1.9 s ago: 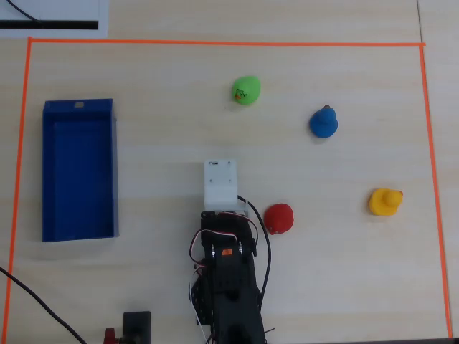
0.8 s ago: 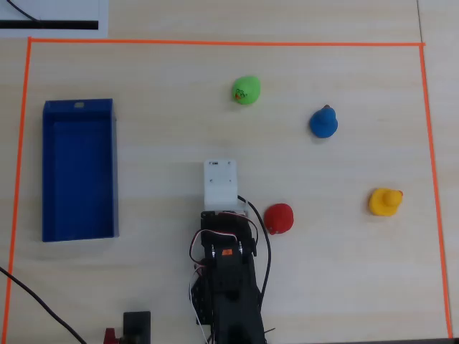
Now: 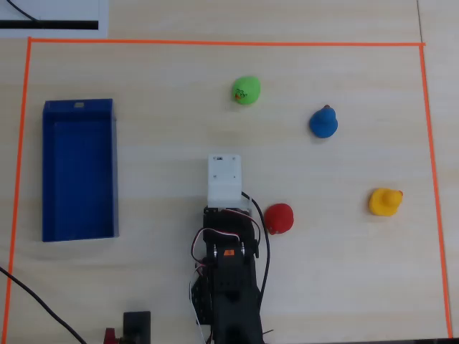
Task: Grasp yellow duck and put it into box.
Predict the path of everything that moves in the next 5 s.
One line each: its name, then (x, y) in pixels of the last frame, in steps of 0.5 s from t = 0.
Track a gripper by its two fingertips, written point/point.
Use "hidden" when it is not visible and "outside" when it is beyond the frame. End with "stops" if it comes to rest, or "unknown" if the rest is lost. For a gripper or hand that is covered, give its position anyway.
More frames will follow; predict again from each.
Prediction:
gripper: (224, 206)/(218, 206) (235, 156)/(224, 154) (317, 110)/(295, 96) (397, 170)/(366, 135) (417, 202)/(388, 164) (411, 203)/(383, 168) (401, 211)/(376, 177) (403, 209)/(400, 205) (404, 204)/(402, 200) (390, 167)/(387, 163) (286, 148)/(282, 146)

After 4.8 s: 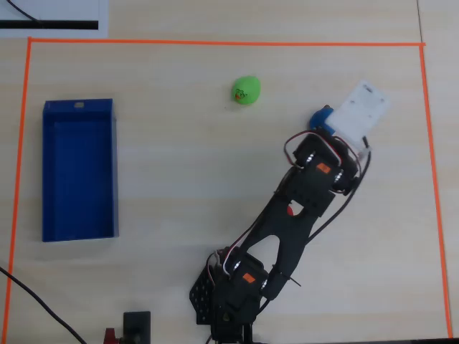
yellow rubber duck: hidden (231, 181) hidden (99, 220) (88, 207) (73, 191) stops
gripper: (330, 146)/(326, 143) (229, 169)/(224, 168) (161, 211)/(156, 213) (108, 216)/(103, 218) (83, 192)/(79, 194) (72, 179)/(68, 181) (78, 172)/(52, 179) (80, 159)/(72, 161) (137, 123)/(137, 123) (227, 182)/(227, 182) (225, 212)/(225, 212)

